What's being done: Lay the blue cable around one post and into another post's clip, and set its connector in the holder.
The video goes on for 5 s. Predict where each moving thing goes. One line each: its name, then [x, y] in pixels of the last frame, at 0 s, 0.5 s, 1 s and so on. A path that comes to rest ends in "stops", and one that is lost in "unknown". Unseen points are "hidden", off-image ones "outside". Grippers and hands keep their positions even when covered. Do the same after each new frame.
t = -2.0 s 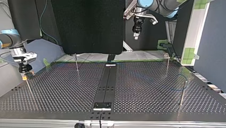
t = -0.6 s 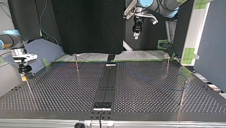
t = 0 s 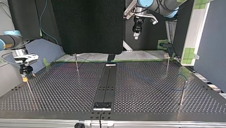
robot's right gripper: [29, 78] [29, 77] [30, 77] [31, 78] [33, 78] [34, 77] [36, 77] [39, 75] [40, 73] stops

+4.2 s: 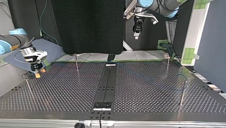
robot's right gripper: [40, 73] [40, 73] [39, 72] [37, 72] [38, 72] [40, 71] [41, 70] [47, 69] [59, 67] [69, 64] [77, 61]

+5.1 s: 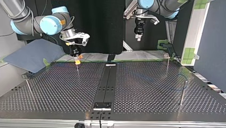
robot's left gripper: [137, 39] [142, 40] [142, 41] [142, 41] [143, 40] stops
robot's right gripper: [78, 60] [84, 53] [87, 46] [91, 44] [97, 43] stops

